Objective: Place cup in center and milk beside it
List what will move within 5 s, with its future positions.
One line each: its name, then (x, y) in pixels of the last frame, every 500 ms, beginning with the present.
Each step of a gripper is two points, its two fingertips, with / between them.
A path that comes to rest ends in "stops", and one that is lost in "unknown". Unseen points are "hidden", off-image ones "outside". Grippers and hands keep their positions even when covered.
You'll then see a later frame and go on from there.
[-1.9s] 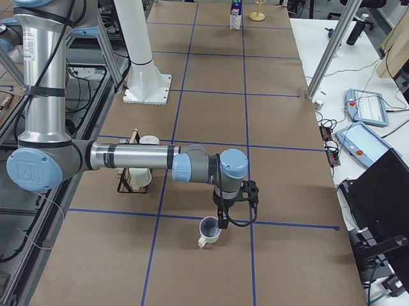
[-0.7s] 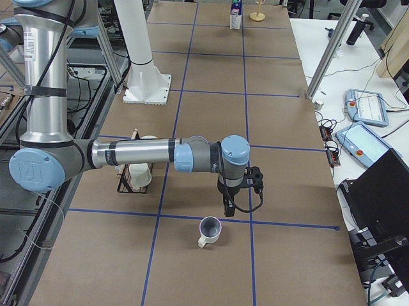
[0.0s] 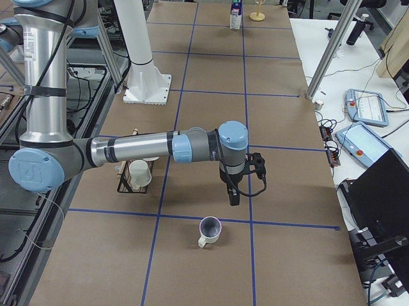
white mug with dark interior: (210, 231) (210, 231) (210, 231) (210, 231) (210, 231) (210, 231) (210, 231) (224, 216) (242, 197) (238, 163) (230, 127)
left gripper: (235, 205)/(235, 200) (226, 224)/(225, 219) (217, 244)/(216, 237) (215, 246)/(215, 240) (218, 244)/(217, 238) (219, 247)/(218, 241) (218, 249)/(217, 243) (234, 231)/(232, 225) (255, 208)/(252, 203) (248, 170)/(245, 166) (237, 130)/(234, 127)

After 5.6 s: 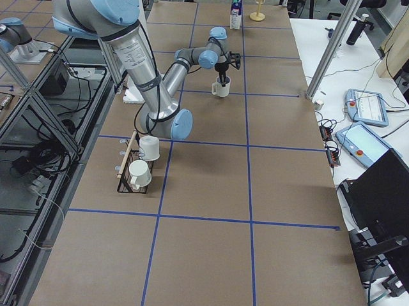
left gripper: (224, 86)/(222, 84) (230, 87)/(228, 85) (236, 88)/(234, 85) (242, 89)/(240, 87) (247, 133)/(246, 129) (253, 176)/(252, 172) (241, 213)/(240, 208) (228, 230)/(228, 225) stops

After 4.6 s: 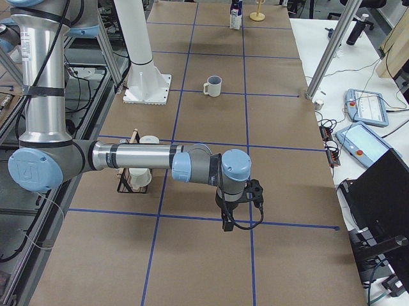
blue and white milk carton: (236, 15) (236, 22) (236, 29) (234, 38) (226, 52) (219, 66) (217, 69) stops
right gripper: (235, 8)/(235, 4) (236, 14)/(236, 11) (236, 21)/(236, 17) (234, 29)/(234, 25) (227, 43)/(227, 39) (219, 58)/(219, 53) (217, 62)/(217, 56) (218, 60)/(217, 55) (224, 48)/(224, 43) (231, 37)/(230, 32) outside

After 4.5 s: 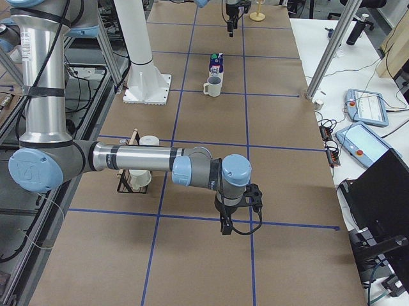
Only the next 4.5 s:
left gripper: (226, 235)/(226, 229) (225, 236)/(225, 230) (224, 236)/(224, 231) (224, 237)/(224, 232) (224, 237)/(224, 232) (223, 240)/(223, 235) (221, 244)/(221, 238) stops

